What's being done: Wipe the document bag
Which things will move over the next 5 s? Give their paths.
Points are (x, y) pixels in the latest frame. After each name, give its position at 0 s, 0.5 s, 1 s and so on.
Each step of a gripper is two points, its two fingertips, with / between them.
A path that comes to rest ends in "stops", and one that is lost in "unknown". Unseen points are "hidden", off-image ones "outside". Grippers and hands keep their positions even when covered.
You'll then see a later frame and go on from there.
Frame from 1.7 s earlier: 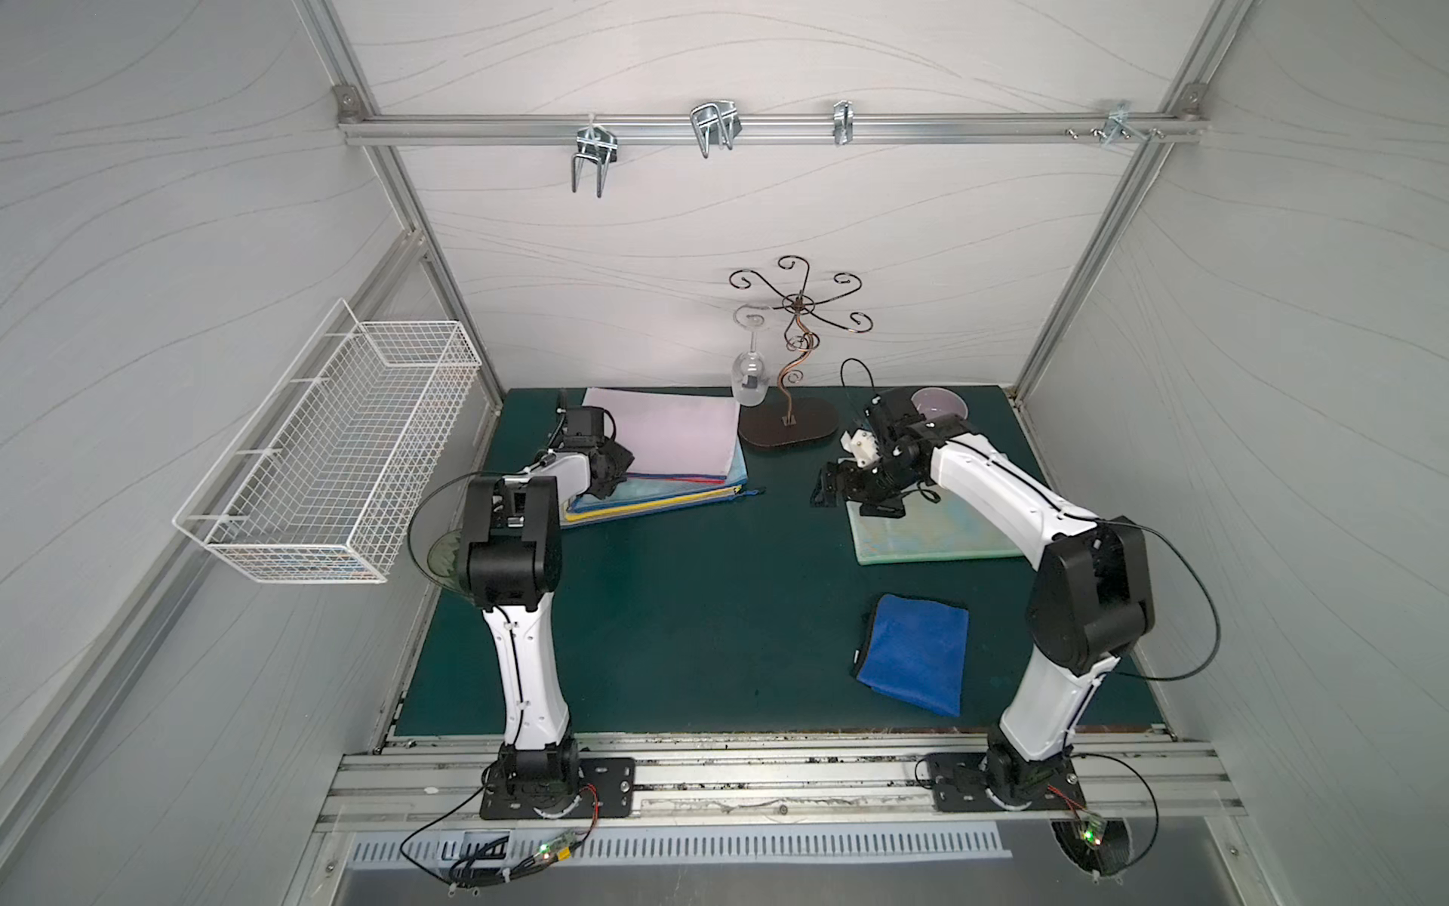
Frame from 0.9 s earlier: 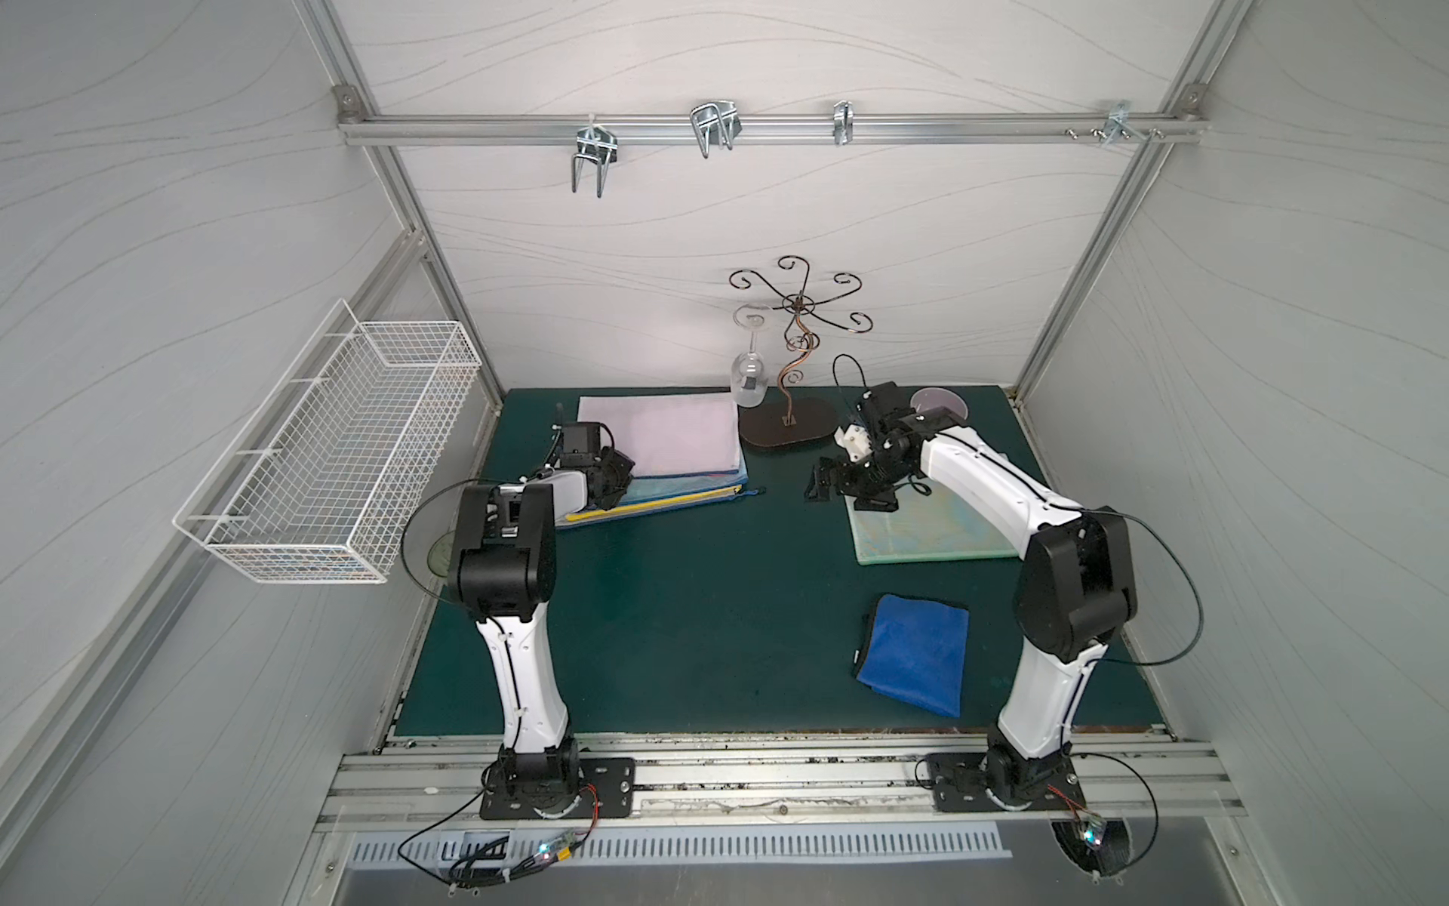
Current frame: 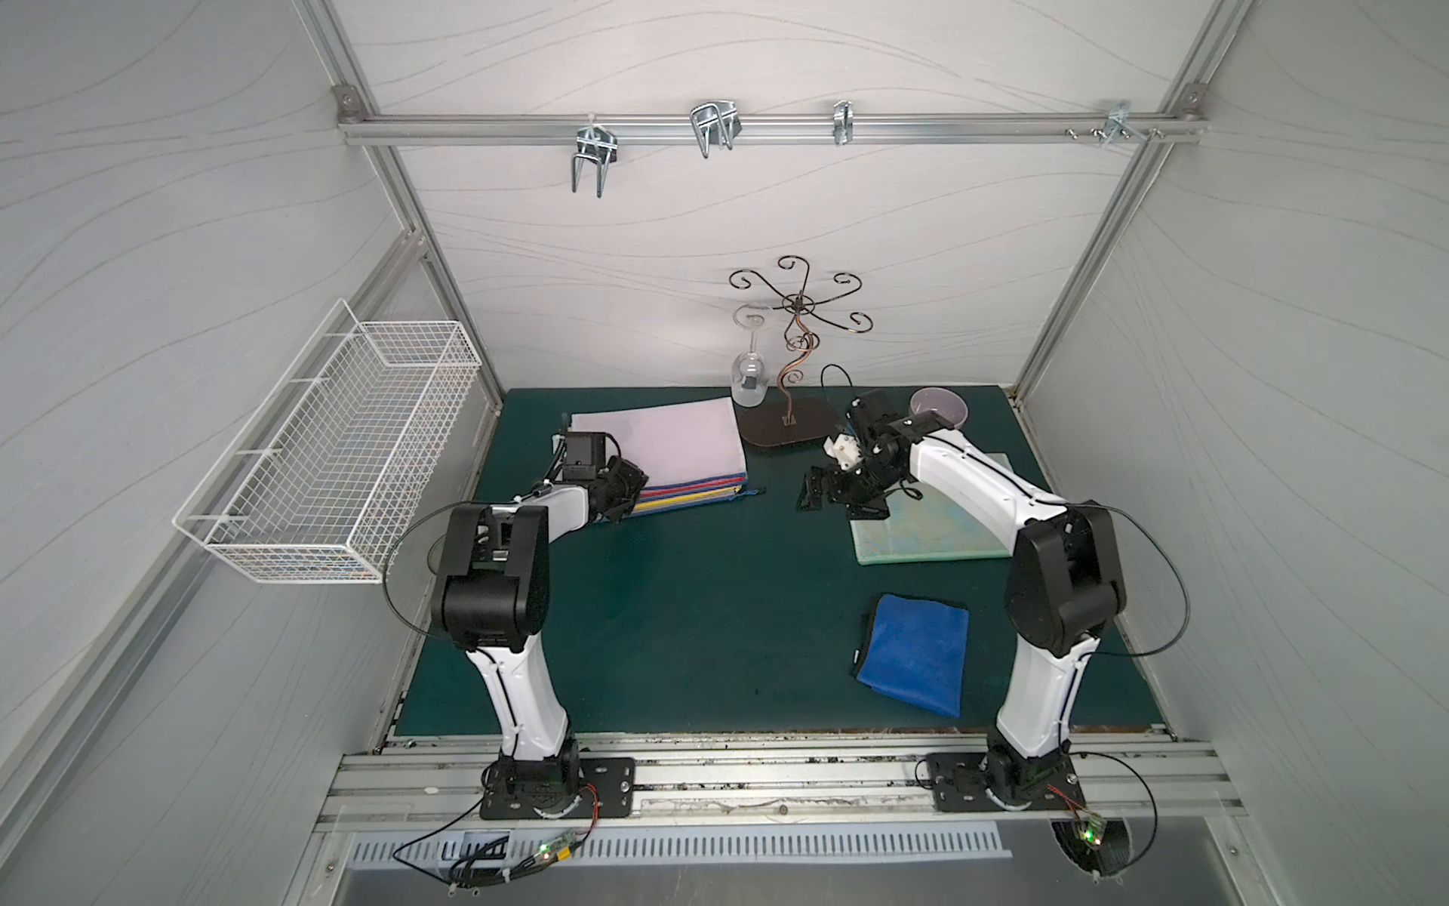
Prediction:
robot's left gripper: (640, 491)/(648, 476) (645, 488)/(652, 475) (641, 488)/(650, 472) (642, 494)/(651, 479) (640, 487)/(650, 472) (640, 474)/(645, 468) (639, 471)/(648, 459) (605, 484)/(618, 465) (597, 493)/(609, 472) (598, 496)/(610, 475) (591, 486)/(602, 464)

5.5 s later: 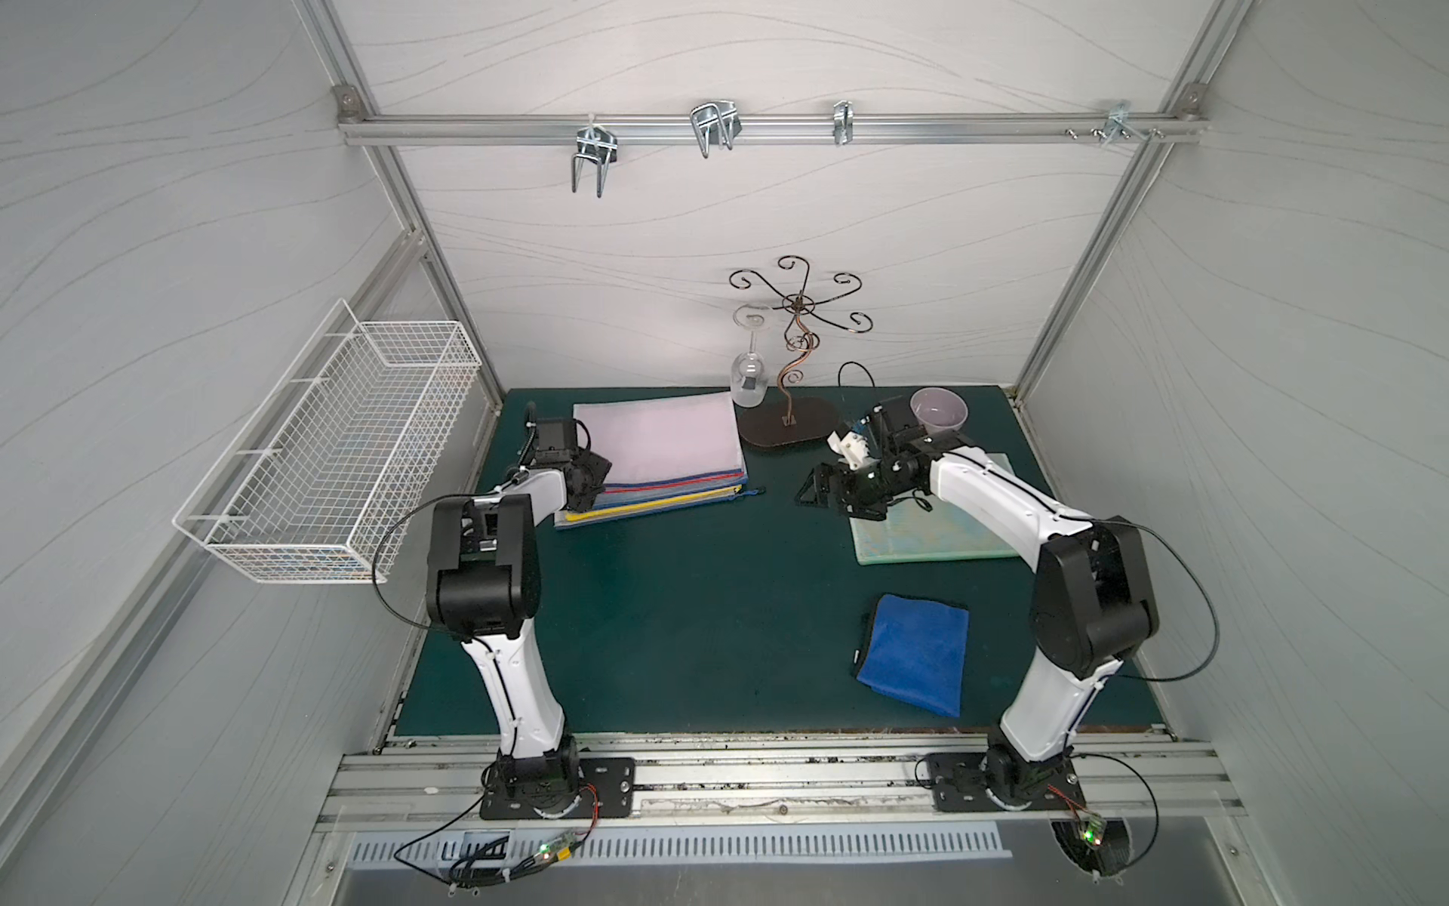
white mesh document bag with blue zipper: (659, 439) (659, 439) (658, 436) (657, 430) (679, 486) (712, 562) (730, 599) stops
blue cloth: (912, 652) (912, 652) (912, 652) (912, 652) (912, 652) (912, 652) (912, 652) (907, 649) (767, 616) (716, 604) (747, 609)
robot's left gripper: (590, 488)/(600, 467) (591, 487)/(601, 466) (594, 488)/(604, 468) (602, 470)/(602, 470) (592, 445)/(592, 445) (640, 582)/(640, 582) (645, 631)/(645, 631) (650, 639)/(650, 639) stops
robot's right gripper: (798, 500)/(837, 509) (798, 500)/(837, 509) (798, 501)/(837, 509) (795, 502)/(835, 510) (798, 504)/(839, 512) (826, 546)/(874, 552) (867, 605)/(924, 611) (901, 651)/(917, 654) (766, 573)/(768, 573) (681, 600)/(683, 600) (754, 576)/(756, 575)

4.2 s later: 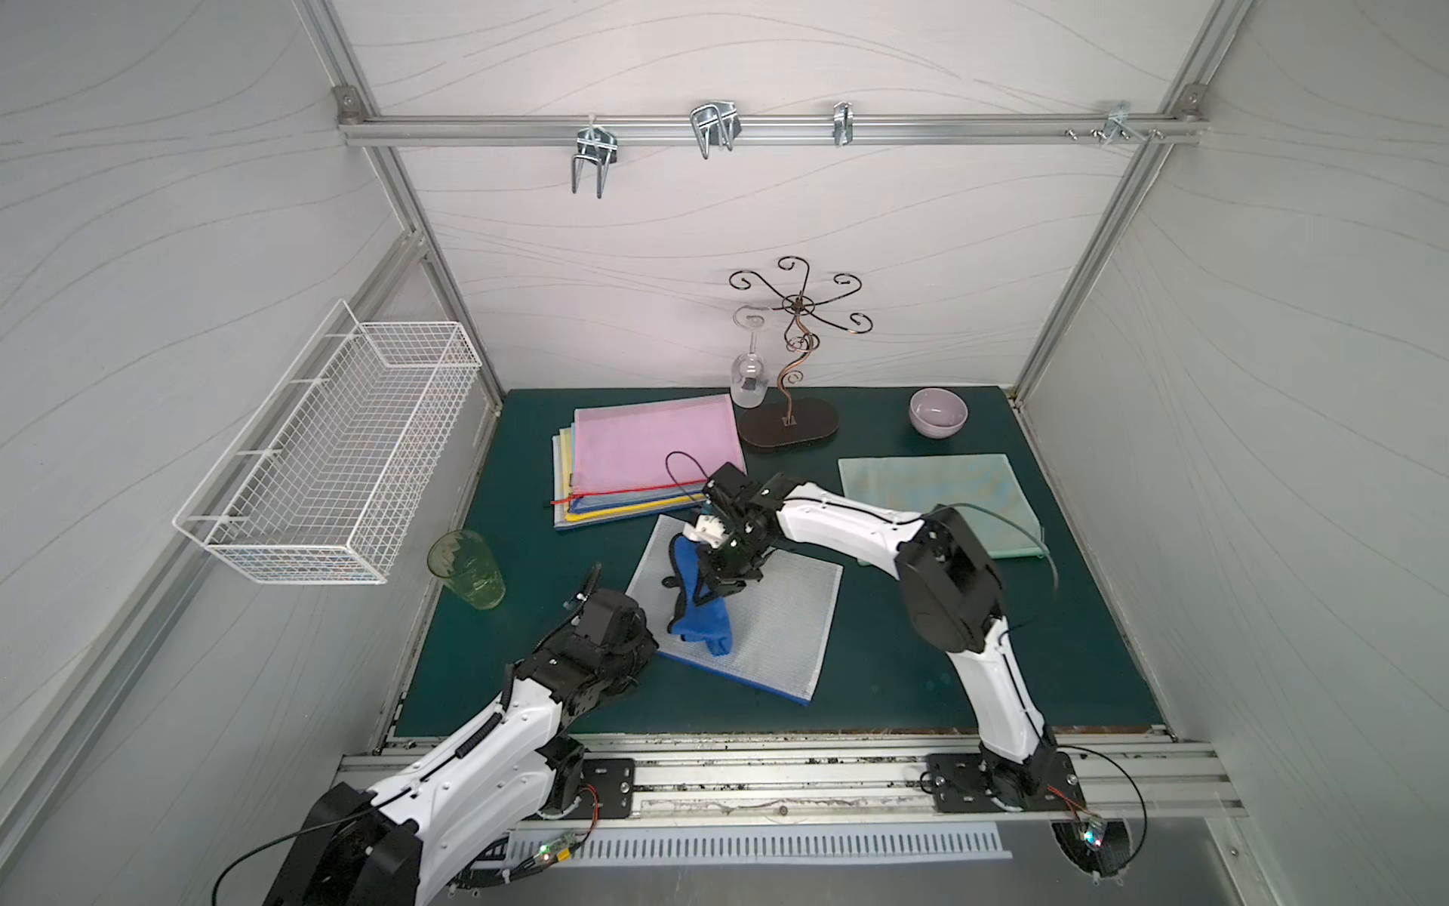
white mesh document bag with blue zipper: (733, 605) (733, 608) (732, 610) (731, 612) (715, 606) (627, 581) (582, 551) (700, 601) (738, 607) stops
blue cloth: (697, 600) (728, 606) (760, 612) (767, 592) (809, 599) (839, 581) (825, 589) (856, 569) (867, 562) (774, 570) (738, 571)
robot's left gripper: (650, 643)/(650, 643) (648, 644)/(648, 644) (645, 649)/(645, 649) (645, 646)/(645, 646) (636, 634)/(636, 634) (562, 537)/(562, 537) (627, 488)/(627, 488) (792, 587)/(792, 588) (797, 603)/(819, 618) (705, 601)/(705, 601) (675, 631)/(675, 631)
robot's right gripper: (694, 602)/(696, 601) (746, 548)/(748, 548) (718, 625)/(721, 624) (808, 582)/(811, 581) (776, 625)/(778, 625) (836, 586)/(838, 586) (830, 585)/(832, 585) (863, 558)/(866, 558) (871, 556)/(873, 556) (788, 565)/(790, 564) (673, 595)/(675, 595)

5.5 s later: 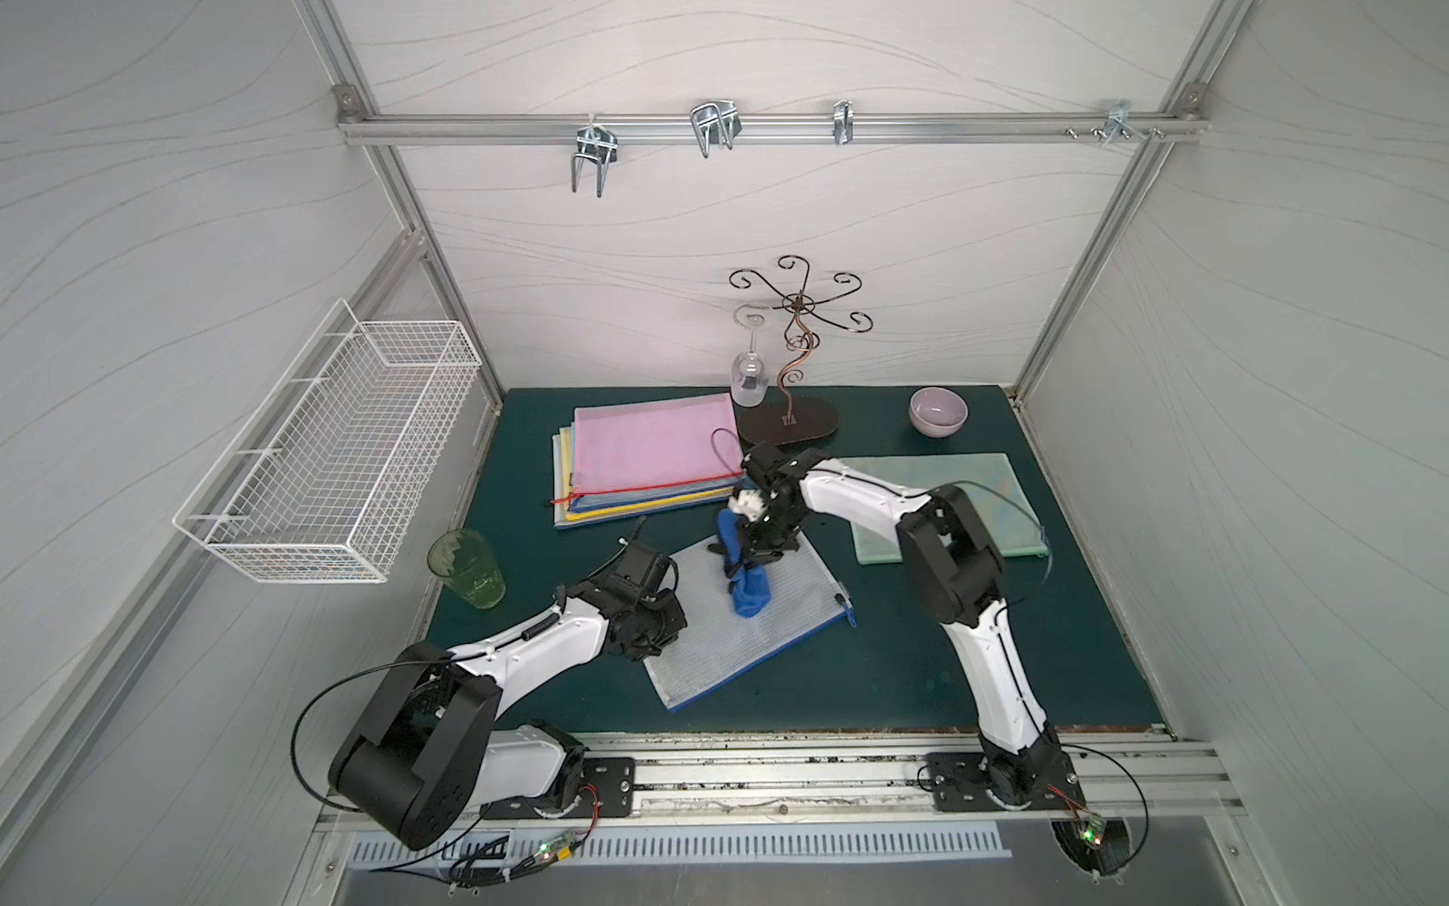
blue cloth: (743, 566) (758, 590) (810, 606) (890, 667) (886, 660) (885, 657) (892, 659) stops
robot's left gripper: (676, 630)/(676, 630) (668, 637)/(668, 637) (665, 640)/(665, 640) (660, 638)/(660, 637) (665, 630)/(665, 630) (667, 626)/(667, 626) (672, 622)/(672, 622) (693, 597)/(693, 597) (795, 600)/(800, 601) (855, 642)/(861, 644) (849, 670)/(856, 672)
robot's right gripper: (747, 565)/(750, 565) (716, 619)/(718, 618) (835, 585)/(837, 585) (908, 651)/(911, 652) (861, 624)/(920, 632) (895, 657)/(929, 658) (919, 643)/(948, 649) (889, 696)/(922, 700) (864, 654)/(895, 661) (866, 649)/(894, 658) (888, 629)/(923, 645)

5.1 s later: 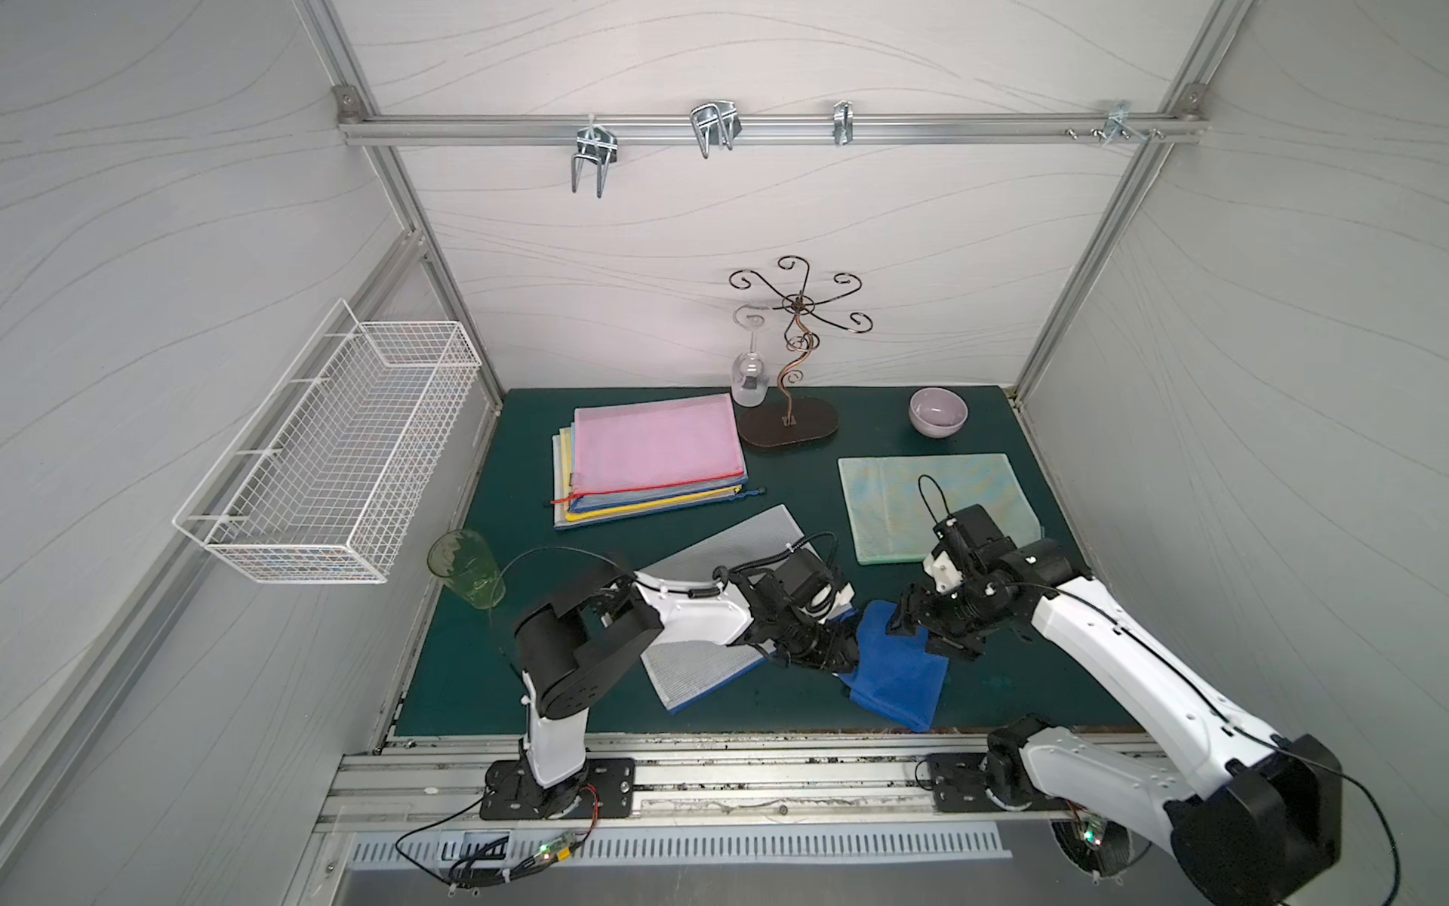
white mesh document bag with blue zipper: (738, 607) (738, 607) (738, 607) (731, 600) (795, 527) (868, 498) (908, 495) (925, 494) stops
robot's left gripper: (846, 664)/(854, 666) (790, 624)/(799, 624) (752, 624)/(763, 622) (749, 619)/(758, 616) (719, 582)/(733, 579) (698, 586)/(712, 582) (686, 583)/(700, 579) (682, 586)/(695, 581) (682, 581)/(696, 575) (669, 574)/(686, 566) (612, 523)/(631, 504)
robot's right gripper: (890, 627)/(925, 643) (848, 590)/(876, 601) (817, 573)/(844, 579) (795, 590)/(800, 592) (850, 497)/(850, 497) (944, 489)/(944, 489) (962, 493)/(962, 493) (993, 495)/(993, 495) (983, 497)/(1004, 485) (955, 484)/(1006, 468) (823, 492)/(869, 490)

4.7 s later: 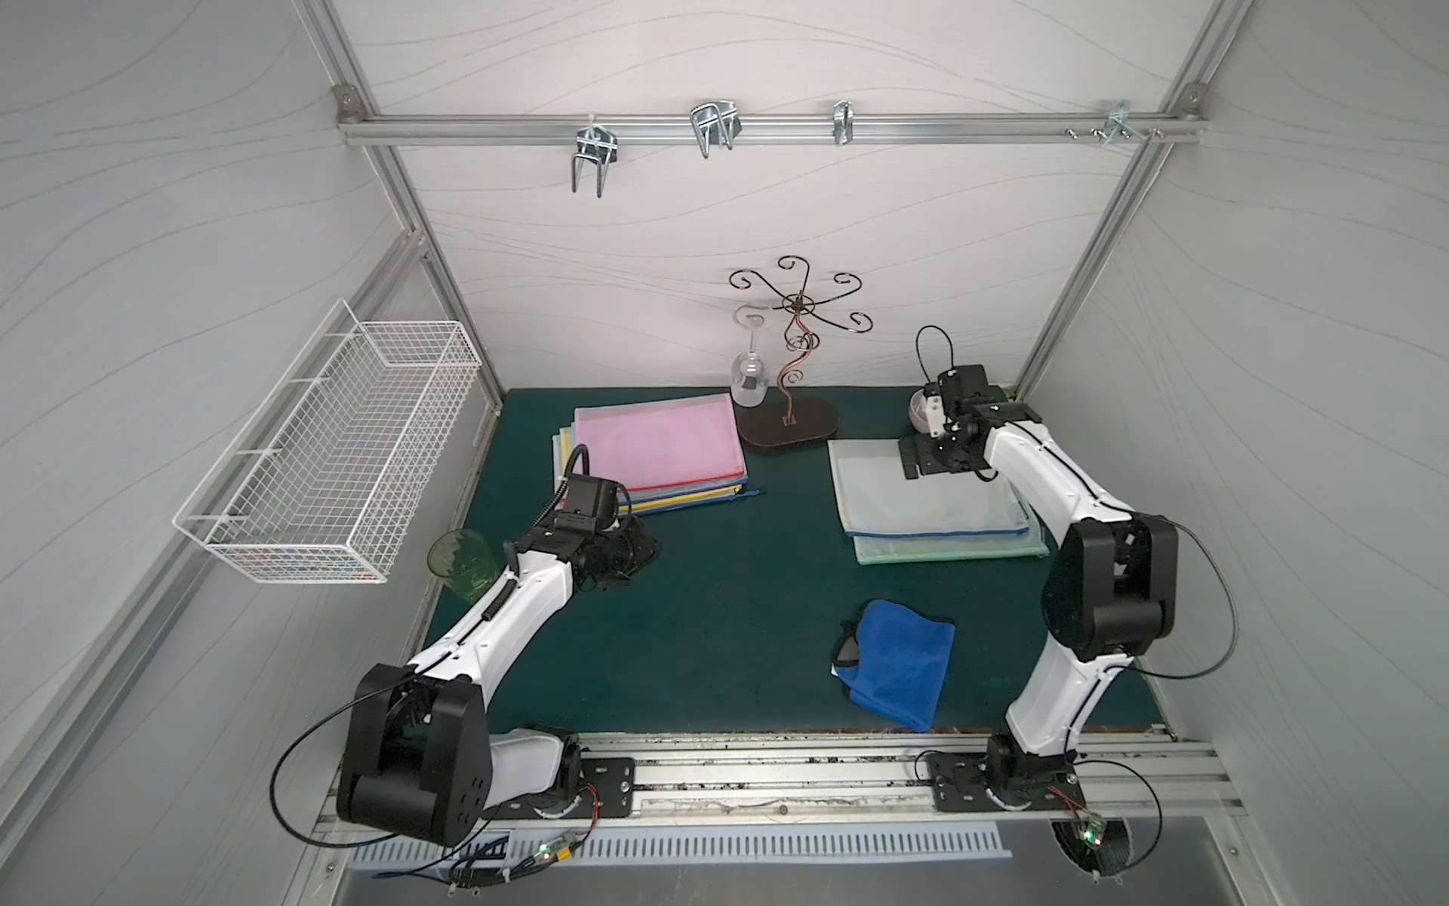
pink mesh document bag with red zipper: (659, 446) (659, 446) (659, 446) (659, 446) (659, 441) (657, 441) (655, 443) (686, 527) (711, 593) (716, 612) (716, 614)
blue cloth: (897, 664) (897, 664) (897, 664) (897, 664) (897, 664) (897, 664) (897, 664) (897, 664) (897, 664) (895, 669) (829, 607)
robot's left gripper: (638, 559)/(660, 544) (602, 501)/(617, 484) (587, 500)/(603, 479) (587, 501)/(601, 480) (592, 489)/(601, 474) (602, 479)/(602, 478) (601, 471)/(601, 471) (623, 543)/(623, 543) (636, 644)/(636, 644) (635, 660)/(635, 660) (635, 663)/(635, 663)
robot's right gripper: (904, 464)/(955, 457) (807, 507)/(850, 505) (801, 510)/(844, 510) (801, 508)/(843, 508) (798, 510)/(840, 512) (794, 510)/(836, 512) (791, 513)/(833, 513) (793, 539)/(837, 538) (835, 631)/(887, 626) (871, 663)/(905, 663) (833, 595)/(835, 595)

